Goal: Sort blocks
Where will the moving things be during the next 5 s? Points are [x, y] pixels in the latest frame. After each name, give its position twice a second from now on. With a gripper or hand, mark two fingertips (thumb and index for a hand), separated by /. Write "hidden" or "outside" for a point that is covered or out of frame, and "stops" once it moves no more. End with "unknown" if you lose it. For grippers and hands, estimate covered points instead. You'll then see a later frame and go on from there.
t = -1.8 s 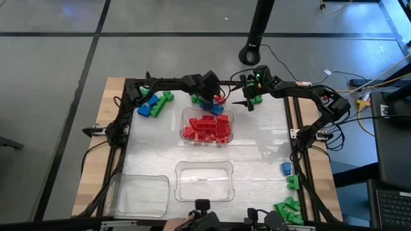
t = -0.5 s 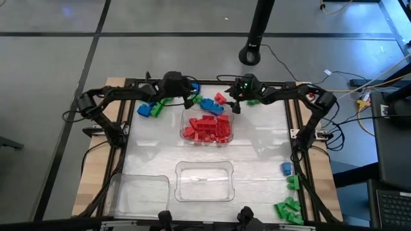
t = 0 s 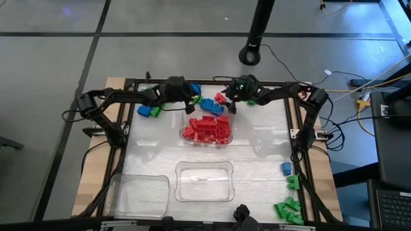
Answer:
small red block: [220, 99] [220, 98] [219, 96] [216, 95] [213, 95] stops
robot's left gripper: [199, 94]/[199, 94] [200, 95]/[200, 95] [200, 95]/[200, 95] [200, 95]/[200, 95] [200, 95]/[200, 95] [200, 95]/[200, 95] [200, 95]/[200, 95] [200, 96]/[200, 96] [203, 91]/[203, 91] [206, 84]/[206, 84] [208, 87]/[208, 87]
robot's right gripper: [220, 102]/[221, 92] [222, 103]/[222, 93] [224, 100]/[224, 94] [222, 99]/[222, 95] [220, 98]/[219, 98] [218, 97]/[218, 91] [216, 99]/[216, 90] [221, 92]/[222, 84] [225, 89]/[226, 80] [230, 89]/[231, 80] [232, 91]/[233, 82]

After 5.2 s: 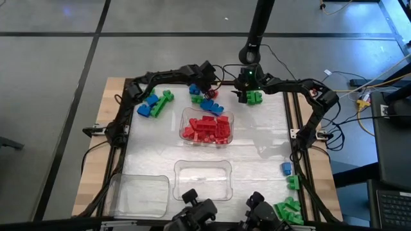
small red block: [212, 93] [214, 93] [218, 97] [221, 101] [220, 102] [220, 102] [219, 103] [219, 103] [218, 102] [218, 101] [220, 96]
hand on the left: outside [181, 224]/[186, 213] [186, 220]/[194, 209] [191, 219]/[201, 210] [190, 220]/[199, 211] [189, 221]/[198, 212] [189, 221]/[198, 212] [189, 221]/[198, 212] [189, 221]/[198, 212] [189, 221]/[198, 212] [186, 223]/[195, 213]
robot's left gripper: [209, 88]/[209, 88] [208, 86]/[208, 86] [218, 92]/[218, 92] [220, 93]/[220, 93] [216, 95]/[216, 95] [216, 98]/[216, 98] [216, 99]/[216, 99] [215, 99]/[215, 99] [216, 98]/[216, 98] [216, 98]/[216, 98] [216, 93]/[216, 93]
robot's right gripper: [232, 91]/[233, 82] [231, 91]/[232, 83] [231, 92]/[232, 83] [233, 102]/[232, 93] [228, 106]/[228, 98] [223, 107]/[223, 99] [223, 108]/[223, 101] [222, 110]/[222, 103] [221, 108]/[221, 105] [221, 106]/[221, 106] [222, 101]/[222, 101]

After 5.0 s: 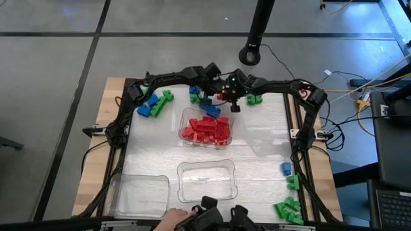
small red block: [220, 96] [222, 95] [215, 107] [212, 103] [212, 106] [214, 121] [216, 129] stops
hand on the left: [186, 223]/[195, 213] [167, 230]/[175, 225] outside outside outside outside outside outside outside outside outside
robot's left gripper: [216, 93]/[216, 93] [206, 89]/[206, 89] [200, 104]/[200, 104] [203, 114]/[203, 114] [201, 128]/[201, 128] [185, 116]/[185, 116] [180, 106]/[180, 106] [175, 103]/[175, 103] [165, 91]/[170, 98] [155, 100]/[164, 105] [155, 105]/[163, 110]
robot's right gripper: [222, 101]/[222, 101] [226, 100]/[226, 100] [220, 114]/[220, 114] [216, 112]/[216, 112] [219, 104]/[219, 104] [220, 124]/[220, 124] [225, 131]/[220, 121] [240, 132]/[238, 119] [240, 134]/[241, 122] [242, 126]/[248, 114] [246, 118]/[254, 108]

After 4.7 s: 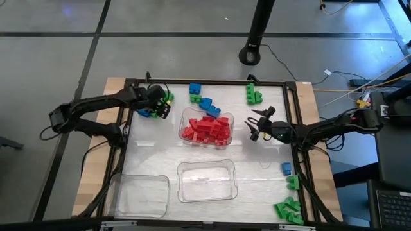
long green block: [159, 107] [159, 107] [161, 105] [163, 103] [168, 101] [187, 127] [203, 161] [196, 175] stops
robot's left gripper: [154, 104]/[163, 109] [153, 106]/[162, 111] [155, 108]/[162, 113] [155, 108]/[160, 111] [162, 102]/[166, 105] [185, 123]/[187, 129] [202, 158]/[202, 164] [208, 168]/[208, 173] [208, 147]/[210, 156] [177, 90]/[183, 98] [166, 84]/[171, 92]

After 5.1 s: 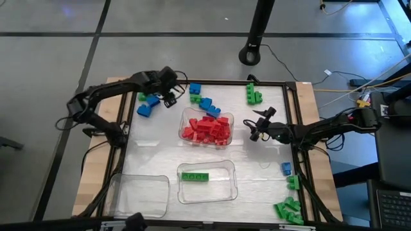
small green block: hidden hidden hidden hidden hidden hidden hidden [177, 92] [186, 124] [195, 156] [202, 169]
robot's left gripper: [166, 86]/[171, 94] [166, 95]/[168, 103] [166, 93]/[168, 99] [169, 91]/[170, 97] [169, 89]/[170, 95] [172, 91]/[172, 92] [173, 92]/[173, 92] [176, 89]/[176, 89] [187, 121]/[187, 121] [197, 154]/[197, 154] [204, 165]/[204, 166]

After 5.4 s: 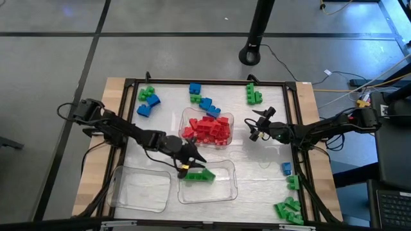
small green block: [208, 174] [216, 185] stops
robot's left gripper: [207, 162]/[206, 167] [207, 148]/[205, 157] [196, 93]/[200, 101] [162, 78]/[168, 83] [152, 78]/[158, 81] [147, 87]/[153, 90] [147, 86]/[153, 89] [146, 88]/[152, 92] [147, 86]/[151, 90] stops

